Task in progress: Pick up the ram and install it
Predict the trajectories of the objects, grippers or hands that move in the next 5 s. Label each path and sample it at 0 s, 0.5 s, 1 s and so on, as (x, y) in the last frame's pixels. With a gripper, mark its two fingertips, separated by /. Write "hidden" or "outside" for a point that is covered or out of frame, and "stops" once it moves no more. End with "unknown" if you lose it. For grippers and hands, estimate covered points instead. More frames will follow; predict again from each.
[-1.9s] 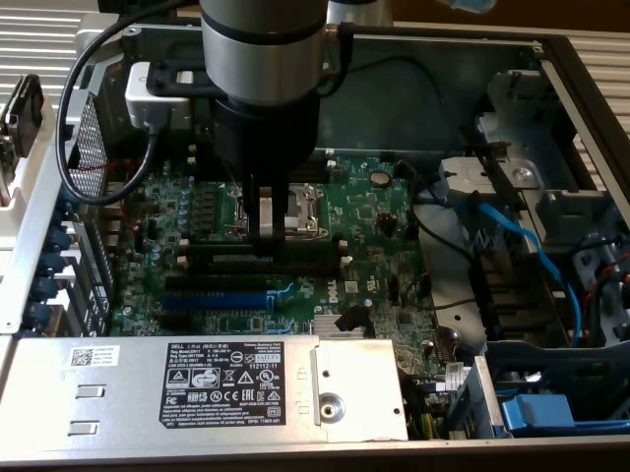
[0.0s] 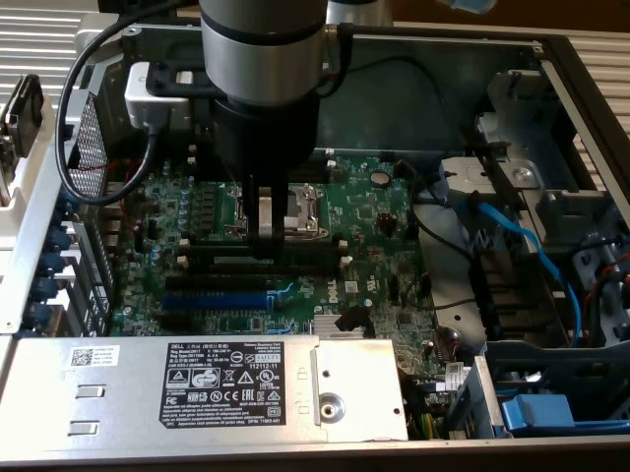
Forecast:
black robot gripper: (266, 261)/(266, 249) (266, 258)/(266, 246) (266, 256)/(266, 244) (266, 254)/(266, 241) (266, 251)/(266, 238) (266, 250)/(266, 239) (266, 248)/(266, 240) stops

